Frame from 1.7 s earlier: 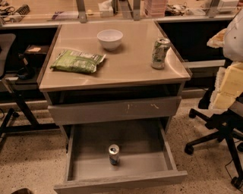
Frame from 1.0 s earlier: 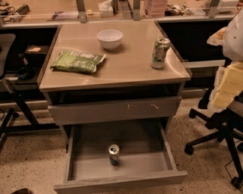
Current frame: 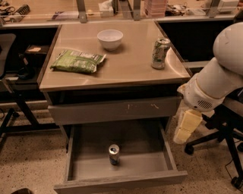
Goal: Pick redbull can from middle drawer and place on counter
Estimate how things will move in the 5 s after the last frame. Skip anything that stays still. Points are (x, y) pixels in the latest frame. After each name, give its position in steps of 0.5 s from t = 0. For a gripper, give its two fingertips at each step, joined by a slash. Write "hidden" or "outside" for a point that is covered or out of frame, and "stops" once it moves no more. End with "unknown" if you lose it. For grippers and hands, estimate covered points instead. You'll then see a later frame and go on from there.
robot gripper: (177, 141)/(178, 90) (170, 149)/(172, 99) (164, 156)/(166, 108) (154, 159)/(159, 113) (145, 162)/(151, 119) (138, 164)/(145, 123) (134, 166)/(141, 127) (129, 168)/(137, 131) (125, 170)/(132, 133) (123, 171)/(130, 136) (120, 172)/(126, 137)

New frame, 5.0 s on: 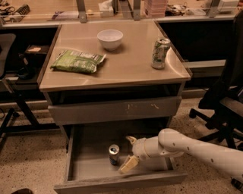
redbull can: (114, 155) (114, 155) (114, 155) (114, 155) (114, 155) (114, 155) (114, 156) (114, 156) (112, 153) (110, 149) (108, 144)
robot gripper: (120, 172)/(126, 137) (118, 172)/(124, 139) (115, 171)/(120, 138) (112, 170)/(116, 136) (109, 166)/(112, 140) (107, 160)/(108, 145) (107, 157)/(107, 147) (106, 156)/(107, 146) (103, 153)/(105, 143) (100, 149)/(102, 139) (97, 145)/(99, 134)

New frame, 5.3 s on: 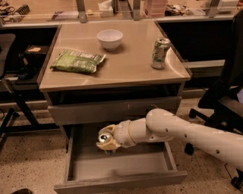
redbull can: (107, 143) (104, 127) (102, 111) (106, 106) (112, 92) (117, 81) (117, 77) (122, 60) (122, 59) (124, 51) (126, 45)
robot gripper: (96, 144)/(99, 133) (92, 128)/(94, 117) (88, 112)/(91, 100) (91, 107)/(94, 95) (98, 94)/(102, 79) (102, 83)/(107, 66) (103, 78)/(108, 63) (108, 59)/(112, 45) (108, 58)/(113, 44) (111, 47)/(116, 35) (115, 39)/(120, 30)

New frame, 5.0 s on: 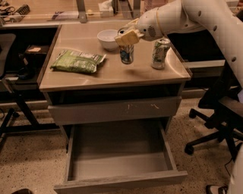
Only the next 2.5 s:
redbull can: (126, 45) (128, 48) (128, 52) stops
robot gripper: (115, 39)/(120, 30) (118, 41)/(123, 32) (118, 45)/(124, 36) stops

